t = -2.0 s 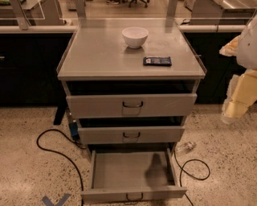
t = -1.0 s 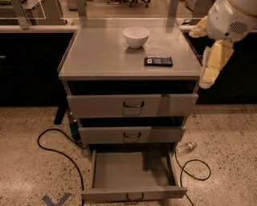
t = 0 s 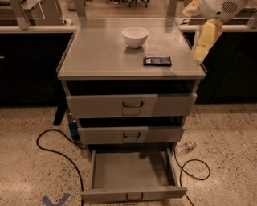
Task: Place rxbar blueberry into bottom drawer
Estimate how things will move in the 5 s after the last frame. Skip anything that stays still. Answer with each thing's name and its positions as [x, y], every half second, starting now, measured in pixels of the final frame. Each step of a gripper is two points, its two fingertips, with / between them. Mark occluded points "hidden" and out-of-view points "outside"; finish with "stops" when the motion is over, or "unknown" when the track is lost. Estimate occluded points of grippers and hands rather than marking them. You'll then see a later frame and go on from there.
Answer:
robot gripper with yellow fingers: [195, 63]/[183, 12] [191, 60]/[180, 8] [186, 56]/[178, 4] [181, 54]/[173, 3] [172, 56]/[165, 9] [163, 57]/[158, 15] [153, 66]/[150, 30] [152, 69]/[150, 33] [154, 77]/[155, 45] stops

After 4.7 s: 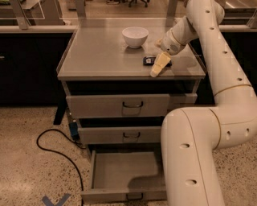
dark blue rxbar: [157, 62] [157, 62] [157, 62] [157, 62] [159, 63] [159, 64] [160, 65] [159, 63] [155, 57] [149, 39] [151, 25]
robot gripper with yellow fingers: [153, 75]/[155, 44] [153, 76]/[156, 45] [152, 76]/[155, 46] [151, 76]/[152, 50] [151, 75]/[148, 58] [151, 75]/[147, 60] [149, 73]/[146, 61] [146, 66]/[145, 58] [143, 52]/[142, 49] [140, 28]/[139, 25] [147, 8]/[144, 6]

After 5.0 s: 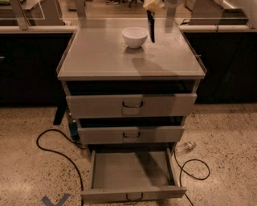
dark blue rxbar: [151, 25] [160, 32] [162, 41] [163, 50] [167, 58] [167, 82] [168, 105] [167, 107] [166, 117] [166, 129] [165, 136]
robot gripper with yellow fingers: [147, 8]/[144, 6] [154, 17]/[152, 14] [158, 24]/[155, 21] [159, 32]/[157, 28] [163, 40]/[160, 37] [162, 65]/[159, 62] [161, 90]/[159, 87] [161, 93]/[159, 90] [160, 104]/[158, 100] [161, 117]/[159, 114] [161, 126]/[159, 124]

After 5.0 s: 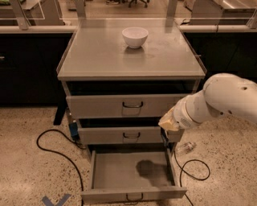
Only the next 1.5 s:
dark blue rxbar: [165, 136] [158, 145] [148, 179] [152, 176]
robot gripper with yellow fingers: [161, 126]/[159, 124] [160, 135]/[158, 132] [160, 138]/[157, 135] [158, 143]/[155, 139]

